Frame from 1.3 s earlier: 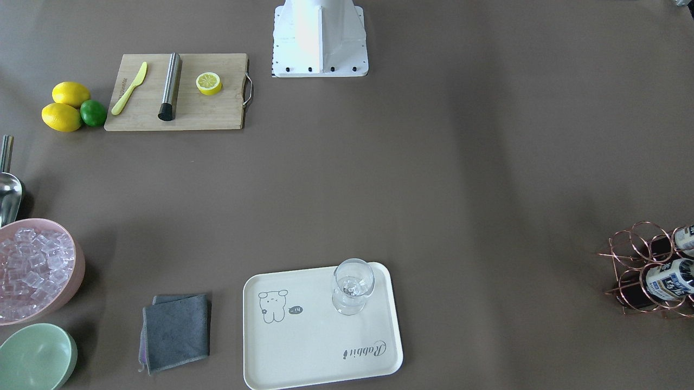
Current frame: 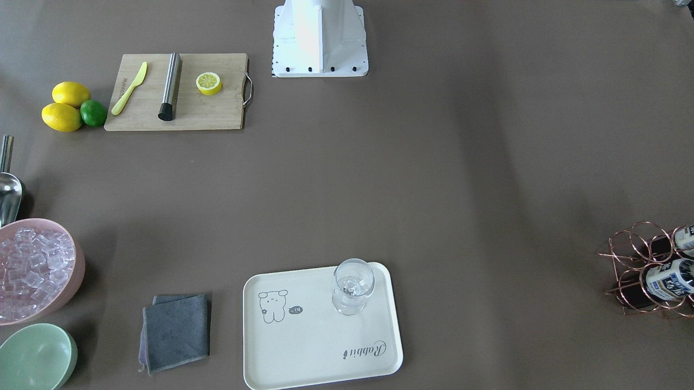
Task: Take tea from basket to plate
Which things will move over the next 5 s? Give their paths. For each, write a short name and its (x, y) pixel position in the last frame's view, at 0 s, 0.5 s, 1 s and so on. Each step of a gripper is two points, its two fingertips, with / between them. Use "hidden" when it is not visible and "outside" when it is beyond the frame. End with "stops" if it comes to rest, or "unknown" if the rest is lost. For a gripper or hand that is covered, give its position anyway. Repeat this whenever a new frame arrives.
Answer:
copper wire bottle basket: (670, 270) (670, 270) (670, 270) (670, 270) (670, 270) (670, 270) (670, 270) (670, 269) (669, 259) (668, 249) (656, 227)
tea bottle with white cap: (664, 283) (664, 283) (664, 283) (664, 283) (664, 283) (664, 283) (664, 283) (664, 282) (664, 274) (664, 266) (649, 244)
tea bottle with white cap: (681, 242) (681, 242) (681, 242) (681, 242) (681, 242) (681, 242) (681, 242) (681, 241) (682, 231) (683, 222) (671, 198)
robot's right gripper: outside outside outside outside outside outside outside outside (32, 182)/outside (114, 155)/(81, 191) (172, 111)/(152, 153)

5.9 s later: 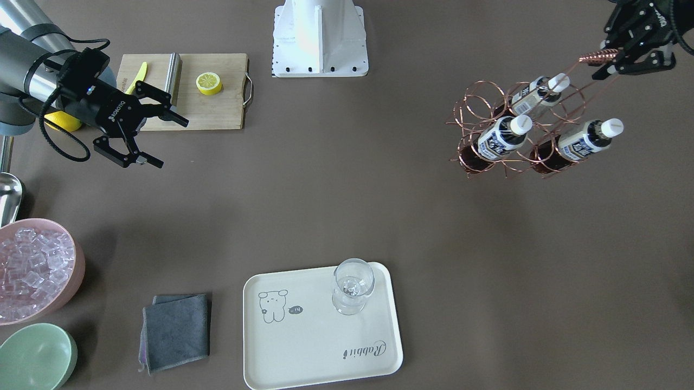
copper wire bottle basket: (523, 127) (443, 122) (411, 129) (381, 137) (352, 145) (348, 147) stops
tea bottle with white cap: (494, 144) (405, 139) (372, 146) (342, 153) (313, 160) (308, 159) stops
tea bottle with white cap: (530, 100) (443, 101) (410, 108) (381, 116) (353, 123) (350, 127) (348, 130) (350, 128) stops
tea bottle with white cap: (575, 146) (489, 140) (455, 147) (425, 155) (395, 162) (390, 163) stops
robot's left gripper: (602, 71)/(605, 82) (474, 48)/(476, 59) (387, 55)/(388, 66) (367, 71)/(367, 82) (355, 88)/(355, 99) (322, 79)/(321, 90) (332, 83)/(331, 93) (347, 82)/(347, 92) (355, 87)/(355, 97) (343, 90)/(343, 101) (342, 91)/(343, 102)
robot's right gripper: (187, 126)/(164, 164) (188, 128)/(165, 165) (187, 127)/(165, 164) (187, 127)/(165, 164) (183, 128)/(161, 165) (188, 122)/(167, 159) (205, 113)/(185, 149) (230, 104)/(210, 140) (240, 96)/(220, 134) (241, 87)/(220, 125) (241, 87)/(220, 125)

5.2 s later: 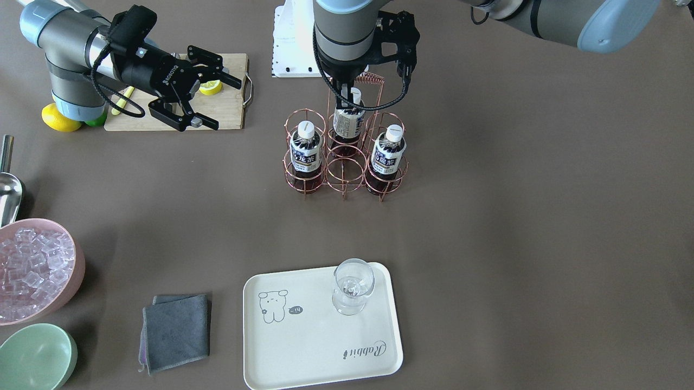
robot's left gripper: (340, 91)/(341, 102) (339, 90)/(339, 100) (338, 89)/(338, 99) (337, 88)/(337, 98) (331, 84)/(332, 94) stops
robot's right gripper: (241, 87)/(220, 125) (257, 77)/(235, 115) (288, 78)/(265, 114) (293, 83)/(270, 118) (304, 93)/(279, 126) (307, 106)/(283, 138) (310, 114)/(287, 142) (314, 117)/(292, 144) (313, 122)/(299, 141) (311, 127)/(303, 137) (312, 121)/(303, 132)

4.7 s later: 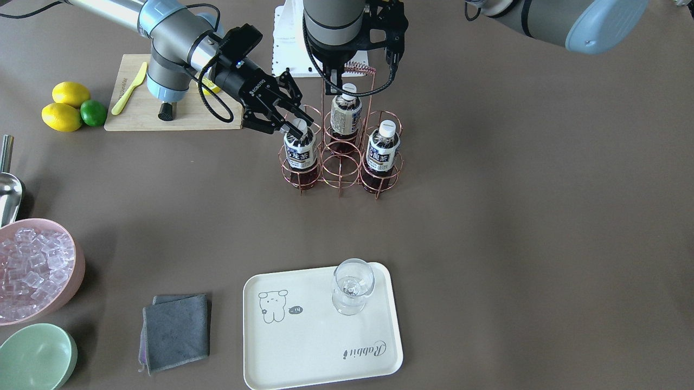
copper wire bottle basket: (340, 144) (340, 143) (340, 143) (340, 143) (340, 142) (342, 140) (346, 137) (379, 140) (443, 161) (531, 197) (619, 234)
tea bottle with white cap: (300, 152) (300, 144) (296, 131) (289, 122) (258, 161) (242, 216) (245, 291) (261, 308) (271, 309) (273, 303) (275, 298)
tea bottle with white cap: (345, 118) (346, 117) (346, 117) (346, 117) (347, 116) (349, 115) (354, 117) (385, 116) (449, 134) (541, 169) (632, 205)
tea bottle with white cap: (381, 156) (380, 156) (380, 156) (380, 156) (380, 156) (382, 156) (387, 156) (427, 160) (494, 183) (580, 223) (667, 262)
robot's left gripper: (332, 79)/(332, 89) (332, 79)/(332, 89) (332, 79)/(332, 89) (333, 79)/(332, 89) (334, 78)/(334, 88) (338, 78)/(337, 87) (355, 79)/(355, 89) (397, 58)/(397, 69) (514, 74)/(515, 85) (662, 131)/(663, 143) outside
robot's right gripper: (311, 126)/(302, 136) (312, 116)/(303, 127) (307, 96)/(297, 107) (302, 80)/(291, 91) (279, 106)/(266, 118) (229, 199)/(214, 212) (241, 279)/(224, 294) (263, 310)/(244, 325) (274, 293)/(257, 305) (275, 286)/(258, 298) (282, 276)/(253, 298)

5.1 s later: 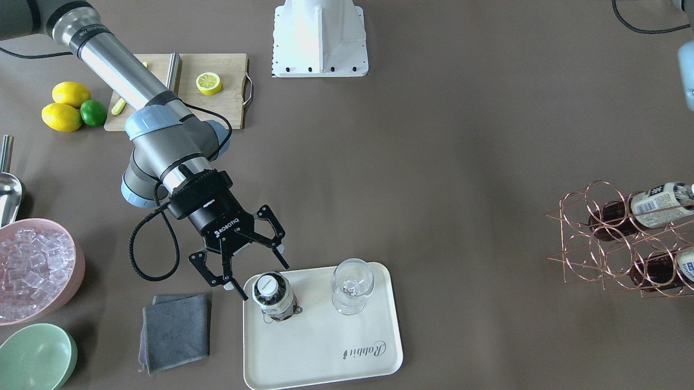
copper wire bottle basket: (633, 239) (634, 257) (635, 275) (635, 283) stops
tea bottle with white cap: (646, 210) (646, 230) (646, 249) (647, 256) stops
tea bottle with white cap: (681, 269) (682, 286) (683, 304) (683, 311) stops
robot's right gripper: (285, 271)/(249, 298) (286, 256)/(241, 291) (281, 225)/(237, 262) (276, 187)/(237, 222) (247, 153)/(210, 181) (177, 151)/(137, 169) (63, 152)/(14, 155) outside outside outside outside

